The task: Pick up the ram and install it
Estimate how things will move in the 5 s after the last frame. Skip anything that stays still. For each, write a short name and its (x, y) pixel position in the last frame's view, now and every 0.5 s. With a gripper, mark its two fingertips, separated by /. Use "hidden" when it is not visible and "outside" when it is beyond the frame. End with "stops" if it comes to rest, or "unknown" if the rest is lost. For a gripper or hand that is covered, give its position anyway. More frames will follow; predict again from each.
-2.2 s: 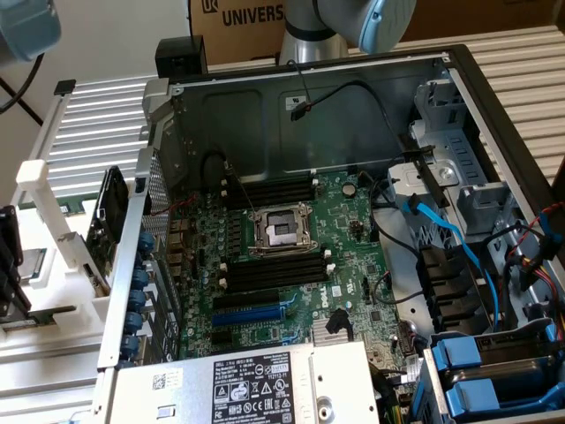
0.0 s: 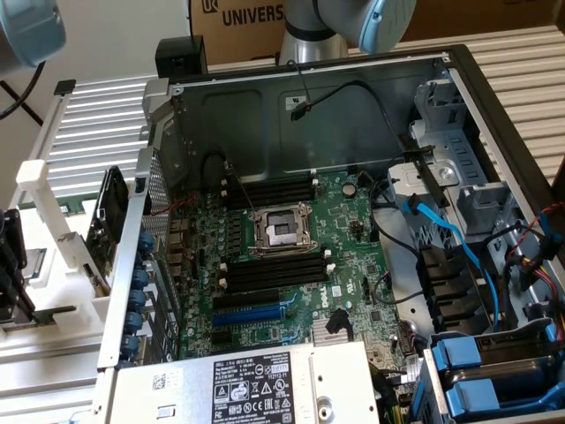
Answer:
green RAM stick: (23, 316) (23, 316) (23, 316) (23, 316) (23, 316) (23, 316) (23, 316) (23, 316) (21, 313) (14, 294) (8, 278)
black robot gripper: (26, 322)/(30, 309) (27, 322)/(30, 309) (27, 322)/(31, 310) (27, 322)/(31, 310) (27, 321)/(31, 310) (27, 320)/(31, 311) (28, 318)/(29, 313) (28, 318)/(29, 314) (26, 314)/(27, 310) (13, 296)/(15, 292) outside

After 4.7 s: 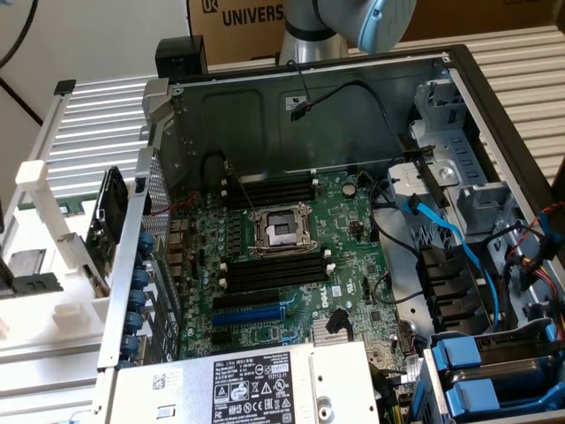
green RAM stick: (11, 287) (6, 272) (3, 250) (2, 228) (2, 207) (3, 196) (4, 191) (5, 177) (6, 175) (12, 171) (24, 163)
black robot gripper: (8, 289)/(10, 284) outside outside outside outside outside outside outside outside (6, 170)/(9, 165) (20, 162)/(23, 157)

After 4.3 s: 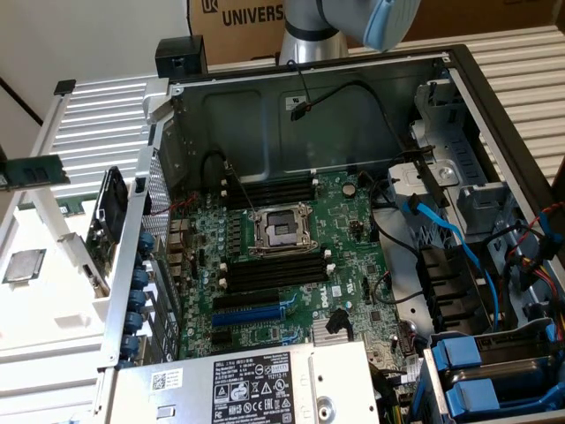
green RAM stick: (7, 174) (19, 166) (32, 159) (44, 151) (69, 144) (93, 139) (117, 135) (135, 132) (152, 129) (171, 126) (188, 123)
black robot gripper: (1, 173)/(4, 168) (15, 165)/(17, 160) (28, 157)/(31, 152) (42, 149)/(45, 144) (68, 141)/(70, 136) (91, 136)/(94, 131) (116, 132)/(118, 127) (134, 129)/(136, 124) (151, 126)/(153, 121) (171, 123)/(172, 118) (190, 121)/(191, 115)

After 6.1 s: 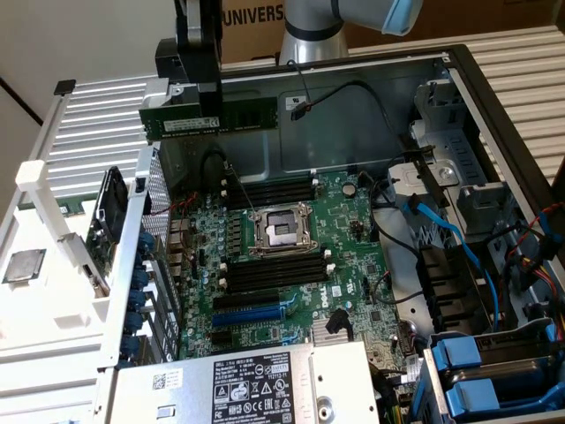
green RAM stick: (209, 119) (221, 113) (227, 104) (240, 99) (254, 95) (258, 98) (261, 100) (264, 103) (268, 105) (269, 109) (269, 116)
black robot gripper: (210, 117)/(211, 111) (223, 111)/(224, 106) (228, 102)/(229, 97) (242, 98)/(242, 92) (257, 94)/(257, 88) (260, 96)/(260, 91) (264, 98)/(264, 93) (268, 101)/(268, 95) (271, 103)/(271, 98) (272, 106)/(272, 101) (272, 113)/(272, 108)

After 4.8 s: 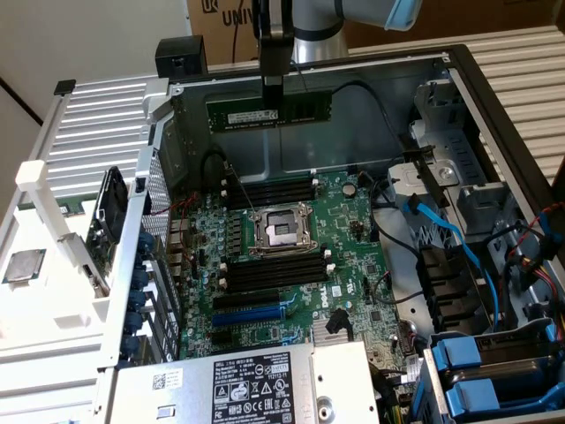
green RAM stick: (269, 111) (267, 122) (267, 135) (269, 150) (270, 158) (272, 167) (273, 177) (274, 186) (275, 196) (275, 207) (275, 217)
black robot gripper: (273, 109)/(273, 103) (270, 120)/(270, 115) (269, 132)/(269, 127) (271, 148)/(271, 142) (272, 156)/(272, 151) (273, 166)/(273, 160) (274, 175)/(274, 170) (276, 185)/(276, 180) (276, 195)/(276, 189) (276, 206)/(276, 200) (276, 217)/(276, 211)

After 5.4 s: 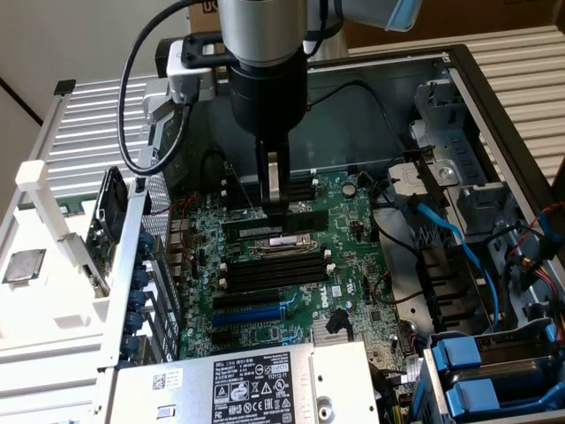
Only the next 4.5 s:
green RAM stick: (275, 226) (275, 233) (276, 239) (276, 242) (276, 244) (276, 245) (276, 246) (275, 247) stops
black robot gripper: (276, 225)/(276, 220) (277, 233)/(277, 228) (278, 239)/(278, 233) (278, 242)/(278, 237) (278, 244)/(278, 239) (278, 245)/(278, 240) (277, 246)/(277, 241) (276, 247)/(276, 242) (277, 249)/(277, 244) (277, 252)/(277, 246)

